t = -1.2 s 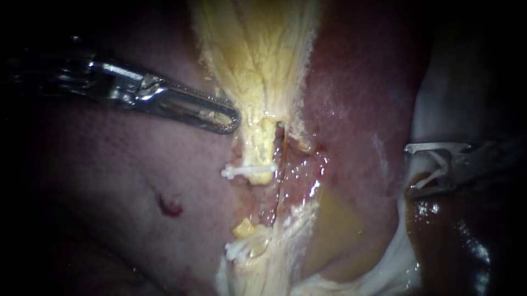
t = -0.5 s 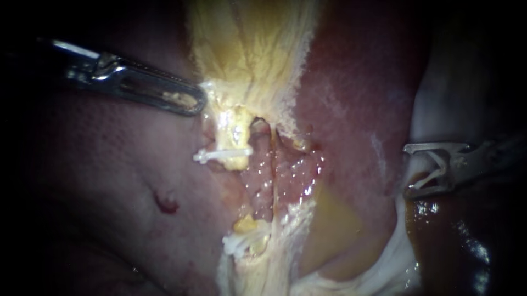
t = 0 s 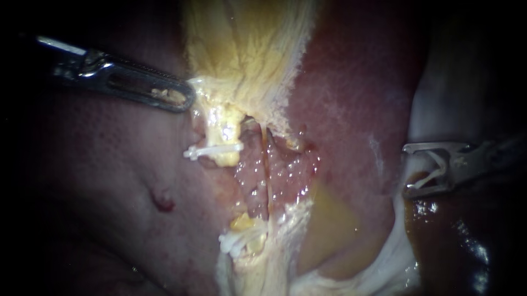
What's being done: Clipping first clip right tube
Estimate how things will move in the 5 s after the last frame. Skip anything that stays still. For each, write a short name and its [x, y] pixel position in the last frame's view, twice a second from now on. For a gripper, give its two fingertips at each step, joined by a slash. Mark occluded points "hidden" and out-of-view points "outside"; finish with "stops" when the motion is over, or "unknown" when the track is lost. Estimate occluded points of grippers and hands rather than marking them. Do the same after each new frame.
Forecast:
white surgical clip: [429, 170] [401, 174] [374, 178] [340, 191] [307, 198] [291, 200] [284, 208] [276, 216] [272, 217] [270, 214] [268, 212]
right gripper: [403, 146]/[406, 195] [374, 152]/[376, 201] [345, 157]/[347, 207] [311, 173]/[313, 219] [284, 182]/[282, 224] [268, 186]/[266, 228] [256, 196]/[259, 237] [245, 205]/[252, 246] [240, 211]/[248, 243] [239, 213]/[245, 233] [239, 215]/[242, 224]

